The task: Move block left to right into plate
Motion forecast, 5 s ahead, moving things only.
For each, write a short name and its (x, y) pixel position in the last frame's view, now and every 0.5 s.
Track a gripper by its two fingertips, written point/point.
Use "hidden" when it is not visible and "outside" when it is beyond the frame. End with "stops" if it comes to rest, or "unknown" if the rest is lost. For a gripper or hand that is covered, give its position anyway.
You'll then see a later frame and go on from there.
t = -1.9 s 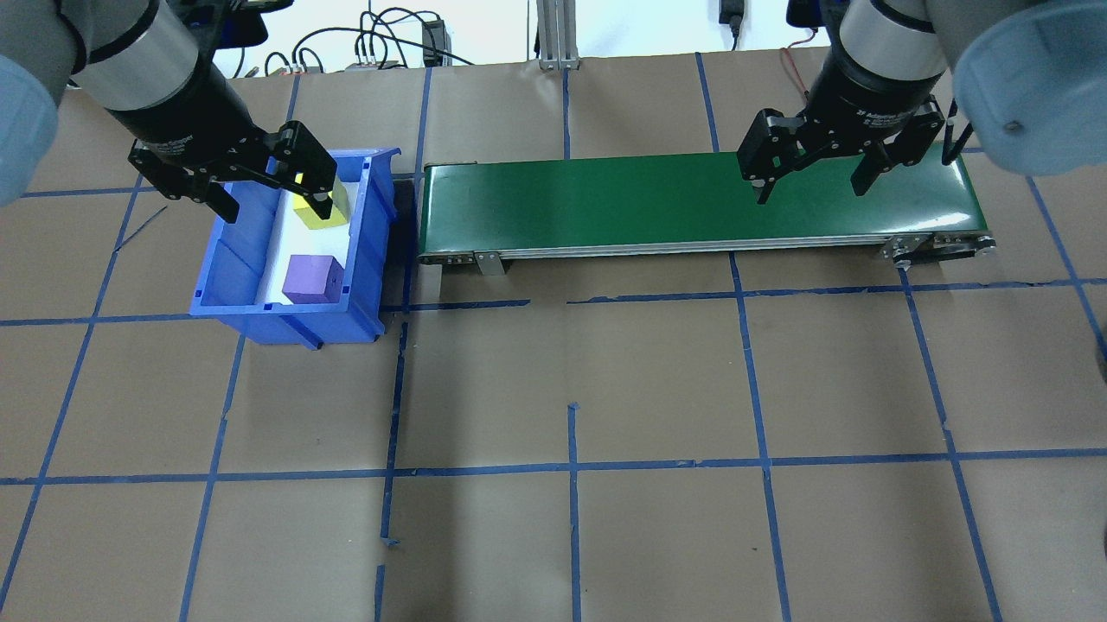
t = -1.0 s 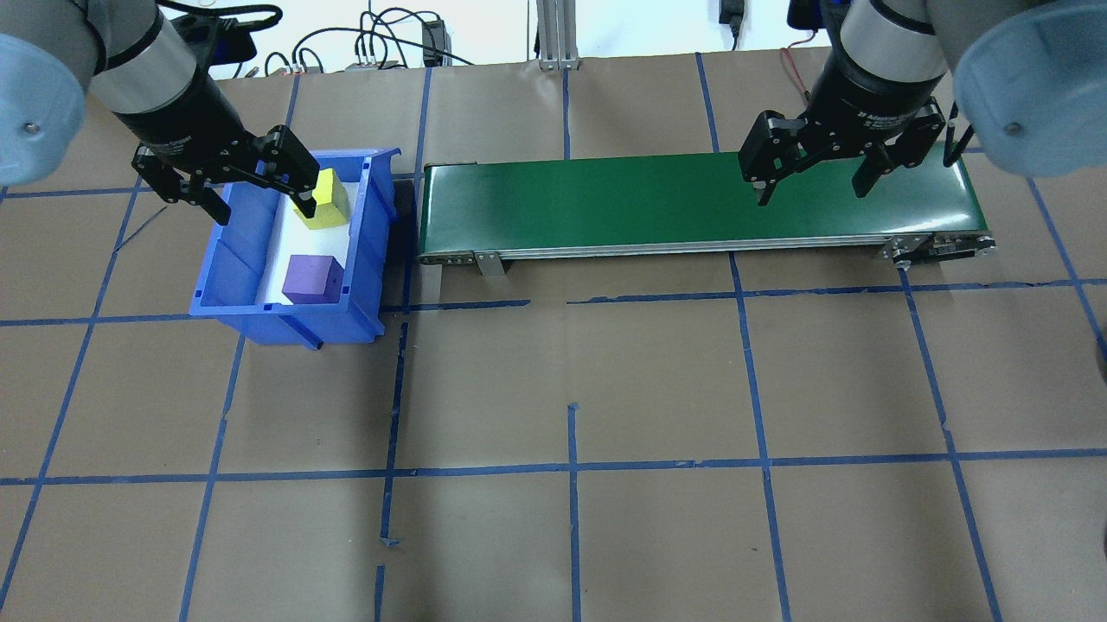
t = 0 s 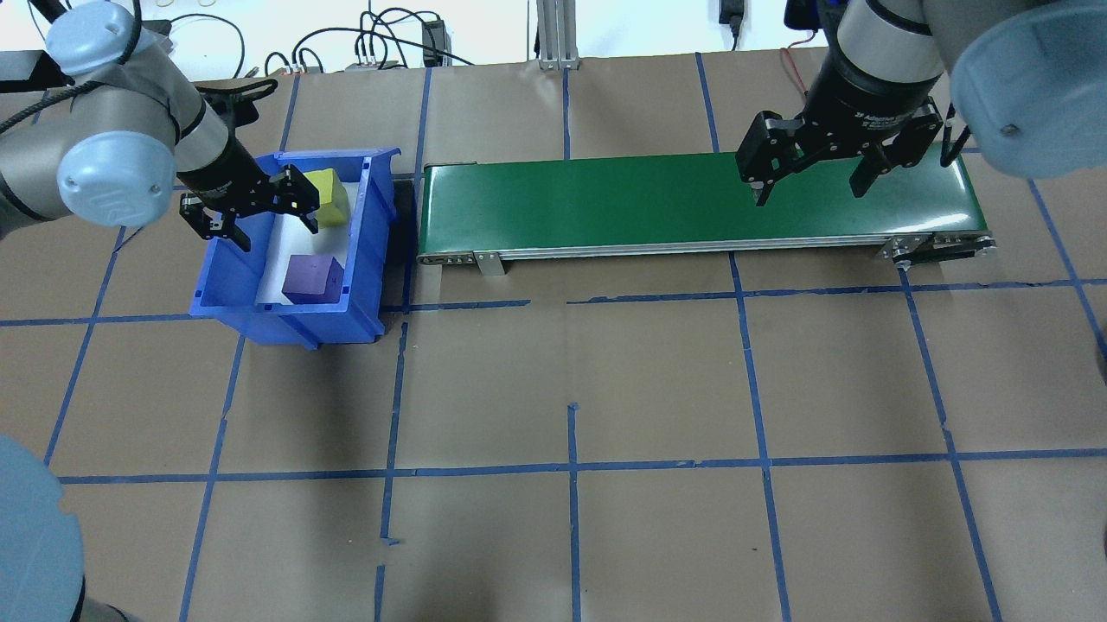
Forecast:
purple block: (311, 278) (311, 278) (311, 278) (311, 278) (316, 272) (304, 224) (361, 166) (459, 169) (480, 187) (501, 193) (523, 193)
robot's left gripper: (250, 245)/(313, 229) (266, 262)/(327, 247) (274, 274)/(334, 264) (303, 286)/(339, 282) (309, 280)/(331, 279) (283, 220)/(307, 219) (343, 161)/(369, 161) (437, 168)/(471, 166) (433, 177)/(494, 171) (398, 160)/(462, 154) (278, 162)/(342, 151)
robot's right gripper: (759, 198)/(850, 191) (758, 198)/(850, 191) (758, 199)/(850, 191) (760, 199)/(851, 191) (762, 198)/(854, 191) (764, 198)/(855, 191) (766, 198)/(858, 191) (777, 195)/(869, 188) (785, 195)/(876, 188) (786, 195)/(878, 188) (811, 196)/(900, 195)

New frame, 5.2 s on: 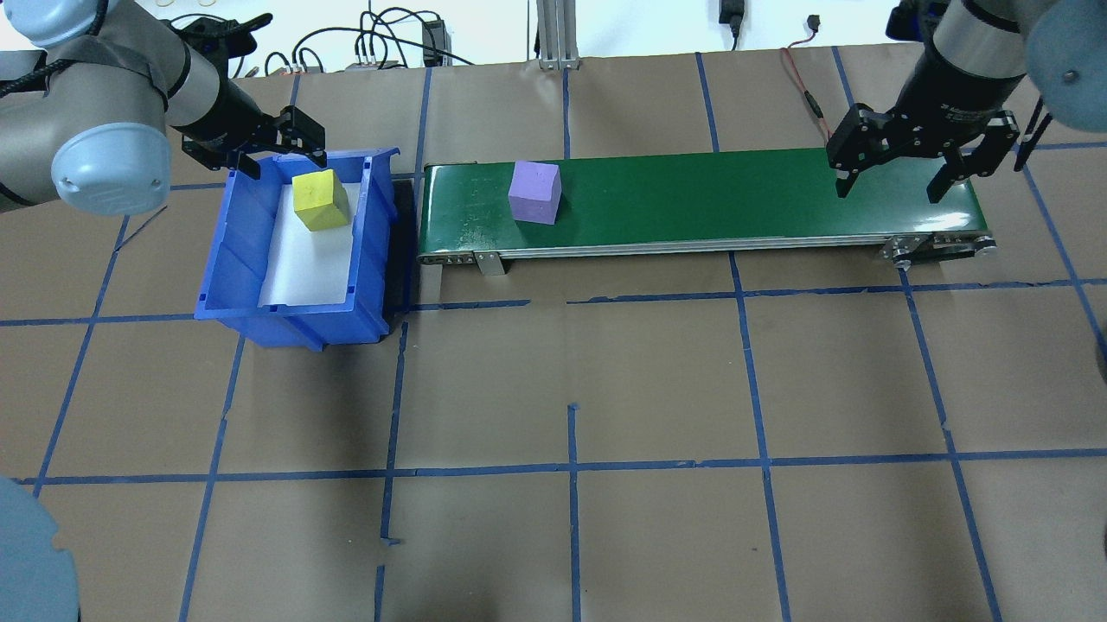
purple block: (534, 192) (556, 192) (579, 190) (603, 190) (626, 188) (648, 187) (669, 185) (692, 184) (716, 183) (740, 183) (762, 181)
yellow block: (320, 199) (320, 199) (320, 199) (317, 187) (334, 148) (403, 145) (436, 176) (458, 183) (481, 188) (503, 187) (525, 187)
robot's left gripper: (261, 171)/(323, 160) (279, 179)/(335, 162) (312, 196)/(341, 186) (313, 186)/(332, 180) (319, 129)/(341, 123) (402, 139)/(424, 131) (414, 174)/(465, 157) (412, 183)/(469, 165) (346, 182)/(416, 165) (294, 195)/(377, 179) (270, 208)/(359, 199)
robot's right gripper: (840, 192)/(926, 197) (843, 182)/(921, 189) (834, 186)/(908, 193) (825, 182)/(896, 189) (808, 176)/(873, 186) (796, 165)/(857, 179) (791, 163)/(850, 179) (779, 158)/(836, 178) (773, 154)/(829, 176) (766, 148)/(819, 176) (760, 153)/(813, 180)

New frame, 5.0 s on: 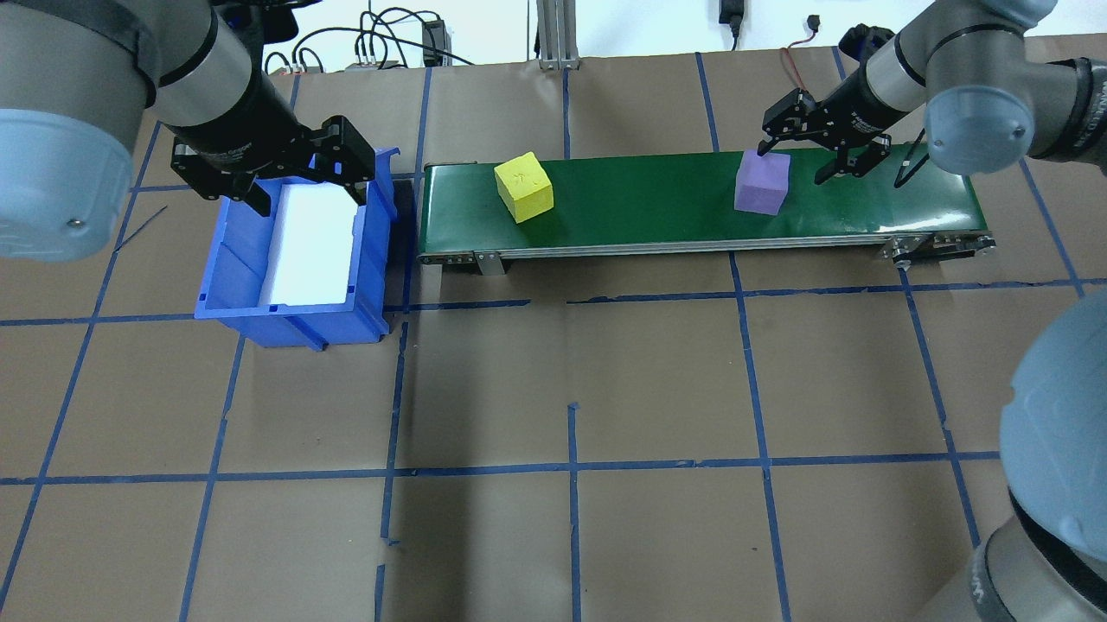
purple block: (761, 181) (785, 181) (828, 179) (942, 186) (1105, 233) hidden hidden hidden hidden hidden hidden
yellow block: (524, 187) (547, 186) (570, 185) (593, 184) (614, 183) (638, 181) (662, 181) (685, 180) (708, 180) (732, 180) (757, 179)
robot's right gripper: (760, 153)/(813, 180) (758, 159)/(809, 185) (806, 182)/(821, 187) (933, 172)/(952, 174) outside outside outside (1042, 229)/outside (840, 168)/(906, 178) (727, 173)/(788, 174) (736, 184)/(761, 178)

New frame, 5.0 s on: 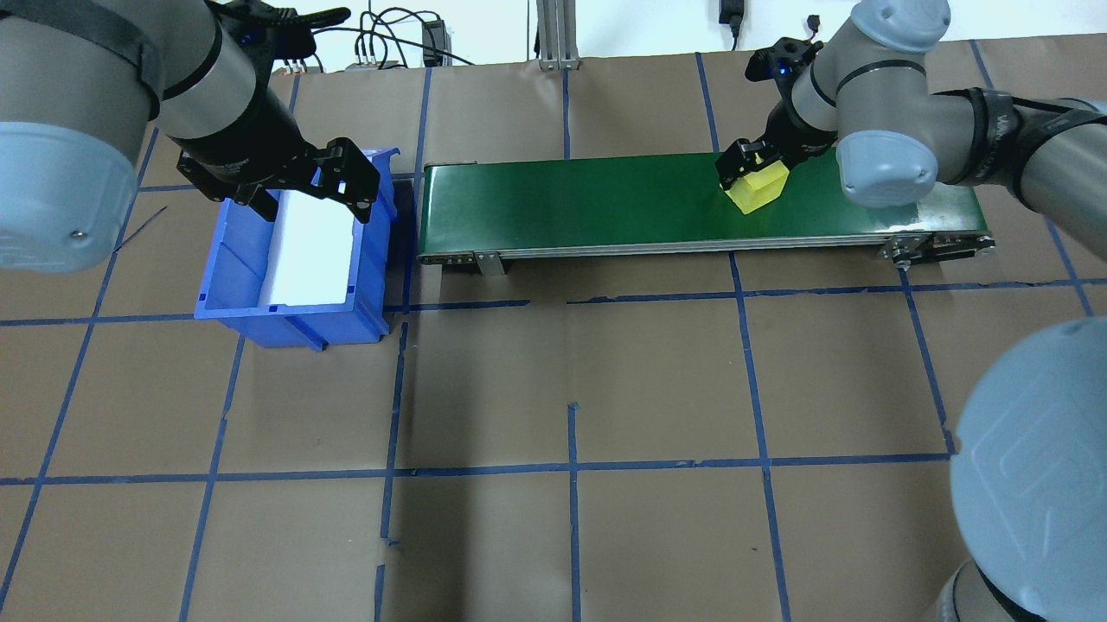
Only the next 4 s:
yellow block: (754, 180) (807, 172) (1016, 221) hidden hidden hidden hidden hidden hidden
robot's right gripper: (733, 184)/(762, 178) (791, 172)/(804, 169) (1010, 203)/(1025, 204) outside outside outside outside outside (844, 230)/(960, 239)

